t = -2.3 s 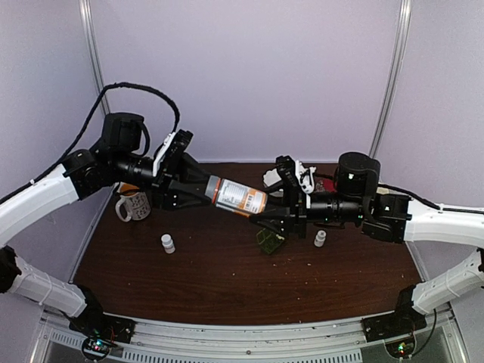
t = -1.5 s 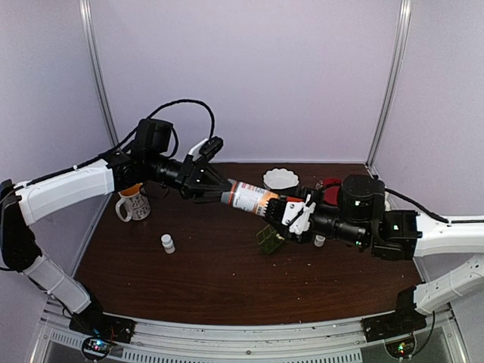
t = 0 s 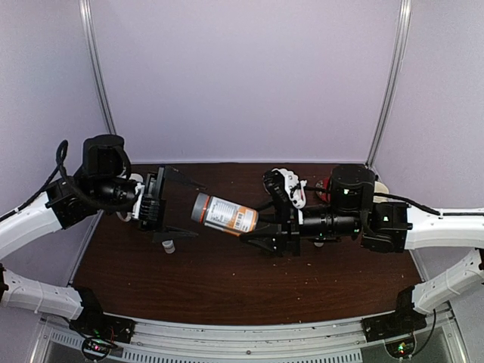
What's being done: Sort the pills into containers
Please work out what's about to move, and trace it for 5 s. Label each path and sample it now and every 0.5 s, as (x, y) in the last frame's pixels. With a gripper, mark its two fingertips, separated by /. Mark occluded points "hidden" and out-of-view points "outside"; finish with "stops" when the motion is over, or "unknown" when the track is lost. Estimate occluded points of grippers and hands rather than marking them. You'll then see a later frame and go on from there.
grey pill bottle with orange and white label: (226, 216) (227, 210) (231, 200) (247, 193) (264, 191) (282, 203) (297, 216) (300, 222) (300, 229) (299, 236) (302, 238)
grey bottle cap with orange rim: (200, 208) (201, 202) (204, 191) (199, 180) (189, 174) (197, 212) (205, 251) (209, 253) stops
robot's left gripper: (206, 189)/(197, 236) (206, 195)/(200, 224) (210, 182)/(205, 206) (206, 178)/(207, 181) (189, 175)/(194, 171) (186, 228)/(199, 231) (200, 247)/(212, 253) (200, 246)/(222, 256) (192, 226)/(219, 234) (231, 224)/(248, 229) (253, 227)/(266, 230)
robot's right gripper: (241, 237)/(244, 216) (239, 236)/(242, 215) (244, 224)/(248, 198) (251, 208)/(259, 182) (273, 211)/(284, 188) (294, 234)/(307, 219) (298, 236)/(311, 226) (302, 241)/(315, 230) (298, 248)/(311, 238) (296, 255)/(308, 245) (304, 254)/(316, 245)

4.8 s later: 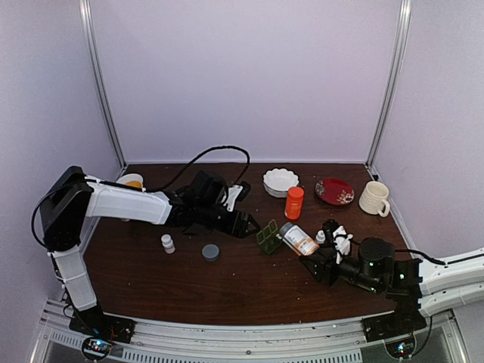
grey pill bottle with orange and white label: (299, 240) (305, 236) (305, 237) (295, 251) (285, 265) (279, 265) stops
green pill organizer: (270, 237) (270, 237) (270, 237) (265, 244) (260, 252) stops
robot's left gripper: (245, 225)/(259, 229) (256, 224)/(268, 227) (261, 231)/(267, 233) (258, 236)/(259, 236) (251, 248)/(252, 249) (250, 247)/(257, 249) (251, 248)/(254, 249) (251, 249)/(255, 250) (247, 253)/(252, 252) (253, 249)/(254, 249) (255, 250)/(256, 250)
robot's right gripper: (301, 257)/(313, 248) (306, 253)/(318, 244) (306, 254)/(318, 245) (304, 258)/(315, 249) (291, 280)/(300, 270) (284, 279)/(293, 269) (279, 280)/(289, 270) (278, 278)/(289, 270) (278, 278)/(289, 270) (277, 278)/(288, 270) (278, 273)/(289, 264)

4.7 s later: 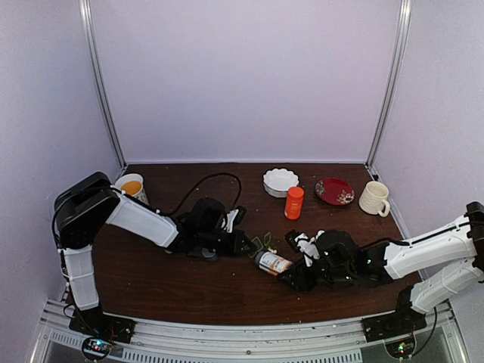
grey pill bottle with orange and white label: (275, 264) (276, 264) (277, 265) (276, 264) (275, 263) (276, 262) (278, 262) (276, 264) (275, 266) (276, 265) (283, 253)

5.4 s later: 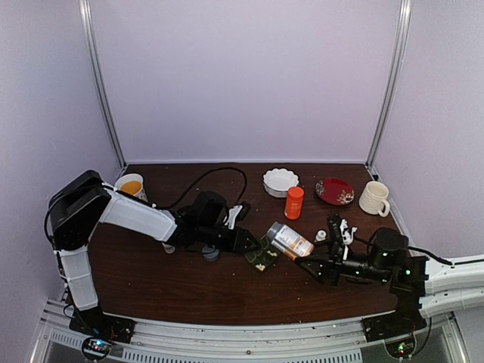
grey pill bottle with orange and white label: (290, 241) (316, 206) (318, 186) (309, 192) (311, 193) (304, 198) (285, 211) (279, 213) (283, 206) (278, 206) (274, 200)
grey bottle cap with orange rim: (210, 252) (210, 252) (210, 252) (210, 252) (210, 252) (216, 235) (238, 185) (247, 182) (253, 189) (254, 192) (253, 187)
robot's left gripper: (252, 247)/(260, 247) (242, 242)/(254, 245) (215, 232)/(240, 241) (202, 245)/(227, 256) (201, 248)/(219, 256) (206, 235)/(220, 241) (234, 181)/(240, 182) (246, 183)/(245, 183) (252, 189)/(251, 189) (252, 192)/(253, 190) (250, 189)/(254, 185)
robot's right gripper: (296, 260)/(302, 248) (319, 229)/(327, 215) (316, 209)/(328, 194) (315, 213)/(327, 193) (311, 216)/(323, 197) (306, 223)/(317, 203) (290, 233)/(297, 210) (284, 236)/(291, 213) (286, 230)/(294, 207) (281, 229)/(291, 205) (279, 224)/(289, 201)

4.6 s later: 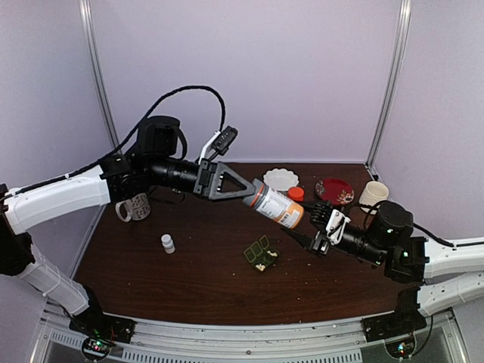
grey pill bottle with orange and white label: (277, 206) (274, 199) (271, 207) (272, 219) (281, 200) (277, 204) (272, 222) (280, 215) (275, 200) (268, 192) (257, 197)
grey bottle cap with orange rim: (254, 193) (253, 184) (248, 193) (249, 206) (263, 185) (259, 189) (250, 211) (259, 205) (256, 188) (249, 179) (237, 186)
robot's left gripper: (251, 194)/(254, 191) (251, 185)/(253, 184) (251, 184)/(244, 204) (253, 199)/(238, 224) (267, 177)/(258, 197) (262, 180)/(256, 198) (256, 197)/(241, 223) (233, 167)/(230, 213) (215, 149)/(226, 164) (228, 175)/(239, 170) (233, 188)/(242, 182)
robot's right gripper: (281, 228)/(292, 205) (277, 221)/(287, 200) (278, 233)/(281, 214) (282, 249)/(279, 229) (284, 230)/(288, 205) (281, 227)/(288, 204) (281, 250)/(280, 228) (290, 242)/(290, 217) (289, 210)/(299, 188) (271, 214)/(281, 192) (264, 218)/(273, 195)

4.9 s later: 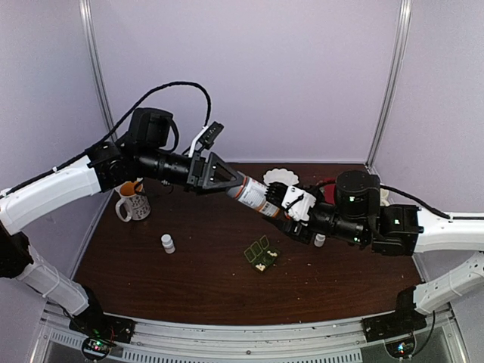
grey pill bottle with orange and white label: (256, 197) (258, 202) (260, 207) (261, 212) (260, 212) (259, 206) (258, 201) (254, 197) (246, 195) (242, 200) (245, 208)
grey bottle cap with orange rim: (237, 185) (237, 191) (238, 197) (238, 201) (237, 202) (236, 197) (236, 191) (232, 187) (224, 186) (219, 191) (220, 199)
robot's left gripper: (233, 187)/(243, 181) (235, 188)/(241, 184) (236, 194)/(240, 195) (244, 192)/(236, 211) (242, 195)/(229, 221) (236, 183)/(221, 229) (211, 145)/(213, 185) (213, 165)/(220, 168) (216, 183)/(226, 180) (222, 187)/(226, 186) (228, 194)/(223, 212)
robot's right gripper: (264, 217)/(273, 194) (264, 218)/(273, 196) (264, 227)/(271, 205) (271, 236)/(275, 214) (270, 242)/(272, 220) (273, 246)/(272, 222) (276, 230)/(281, 206) (261, 219)/(269, 195) (253, 215)/(261, 190) (252, 219)/(259, 195) (256, 234)/(259, 211)

